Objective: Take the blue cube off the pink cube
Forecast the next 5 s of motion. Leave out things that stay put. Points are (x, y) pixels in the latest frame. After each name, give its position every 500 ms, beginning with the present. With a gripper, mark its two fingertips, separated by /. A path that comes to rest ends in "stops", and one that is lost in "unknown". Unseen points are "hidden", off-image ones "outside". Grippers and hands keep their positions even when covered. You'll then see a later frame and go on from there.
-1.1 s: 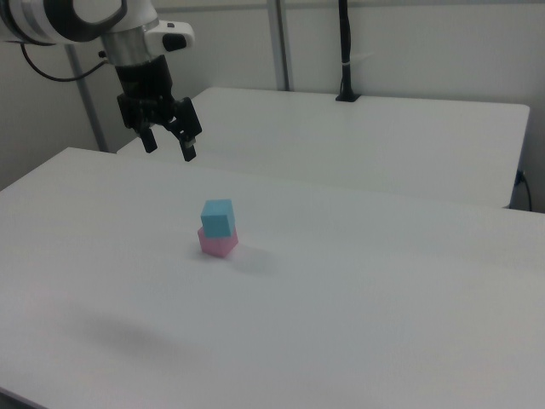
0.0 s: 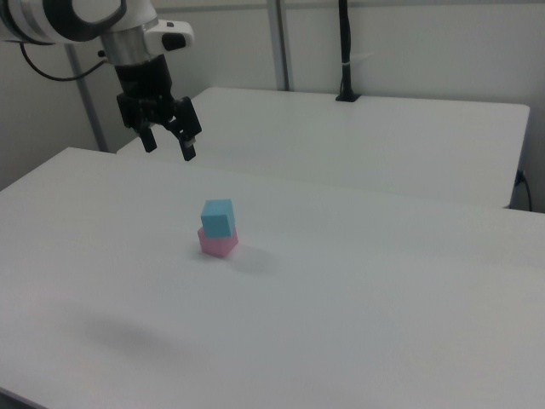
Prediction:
gripper: (190, 159)/(154, 151) (195, 161)/(152, 159) (212, 183)/(168, 184) (212, 201)/(173, 198) (219, 212)/(184, 207) (229, 212)/(194, 207) (229, 213)/(197, 209) (227, 216)/(201, 212) (233, 193)/(208, 191) (232, 193)/(202, 190) (227, 208)/(192, 205)

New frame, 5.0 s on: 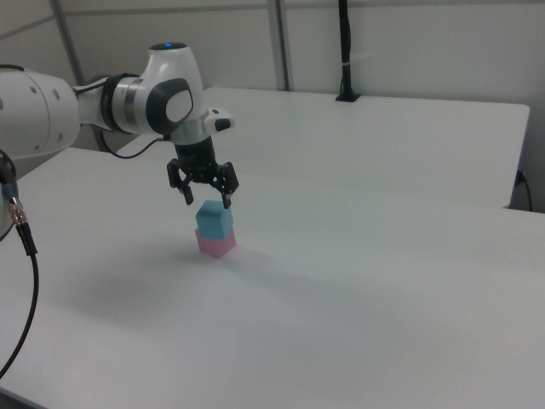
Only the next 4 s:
blue cube: (215, 220) (212, 219) (237, 231) (263, 244) (289, 257) (289, 285) (290, 296) stops
gripper: (227, 207)/(193, 204) (224, 217)/(196, 215) (221, 212)/(201, 211) (239, 211)/(217, 211) (300, 256)/(274, 253) (303, 291)/(279, 287) (308, 292)/(270, 282) (288, 233)/(248, 221) (214, 165)/(176, 153)

